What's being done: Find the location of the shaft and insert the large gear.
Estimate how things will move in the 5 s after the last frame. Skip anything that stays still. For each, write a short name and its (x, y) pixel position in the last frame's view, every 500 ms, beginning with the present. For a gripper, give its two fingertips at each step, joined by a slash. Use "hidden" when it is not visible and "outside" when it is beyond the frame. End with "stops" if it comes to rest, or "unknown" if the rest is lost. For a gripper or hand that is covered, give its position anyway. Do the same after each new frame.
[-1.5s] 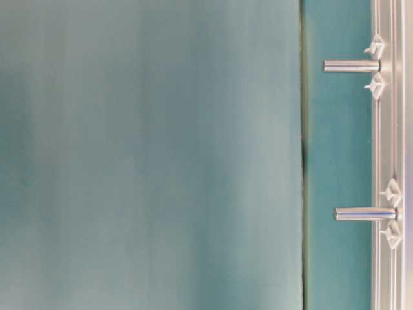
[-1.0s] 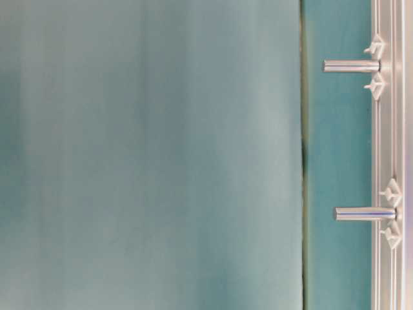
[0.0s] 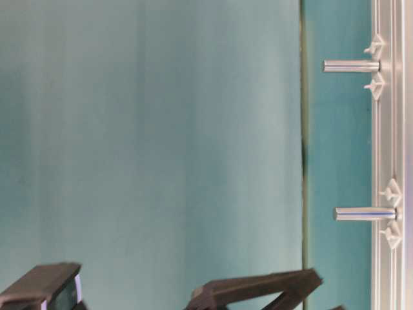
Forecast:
large blue gear: hidden hidden hidden hidden hidden hidden hidden hidden hidden (400, 194) (312, 146)
robot's left gripper: (294, 254)/(328, 299) (375, 215)/outside outside outside outside outside outside outside outside (340, 168)/(377, 172) (244, 130)/(267, 132)

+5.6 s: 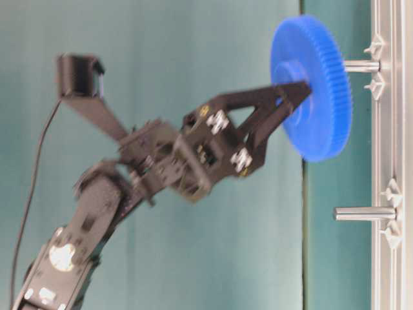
large blue gear: (312, 88) (327, 65) (323, 59) (316, 62) (321, 58) (322, 57) (325, 67) (330, 63) (328, 54) (322, 54) (322, 59)
robot's left gripper: (264, 80)/(289, 69) (280, 57)/(310, 45) (273, 60)/(300, 47) (273, 65)/(299, 51) (290, 61)/(319, 49) (303, 78)/(331, 66) (302, 82)/(328, 68) (287, 60)/(311, 42) (287, 63)/(311, 45) (300, 85)/(325, 69) (305, 110)/(330, 98)

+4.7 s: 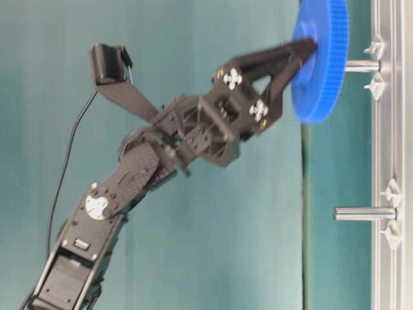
large blue gear: (320, 55) (323, 61) (328, 65) (339, 65) (351, 65) (362, 65) (367, 65) stops
robot's left gripper: (303, 98)/(328, 84) (304, 106)/(329, 94) (297, 94)/(321, 80) (293, 87)/(322, 68) (289, 86)/(317, 67) (261, 79)/(287, 61) (193, 95)/(205, 80) (172, 141)/(179, 137) (159, 194)/(163, 203) (155, 229)/(158, 245) (140, 262)/(140, 285)

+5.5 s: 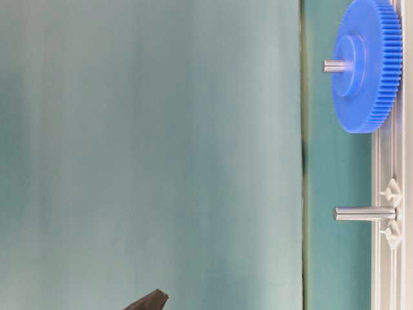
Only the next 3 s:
robot's left gripper: (141, 284)/outside (141, 286)/outside (142, 286)/outside (139, 285)/outside (142, 286)/outside (147, 288)/outside (149, 289)/outside

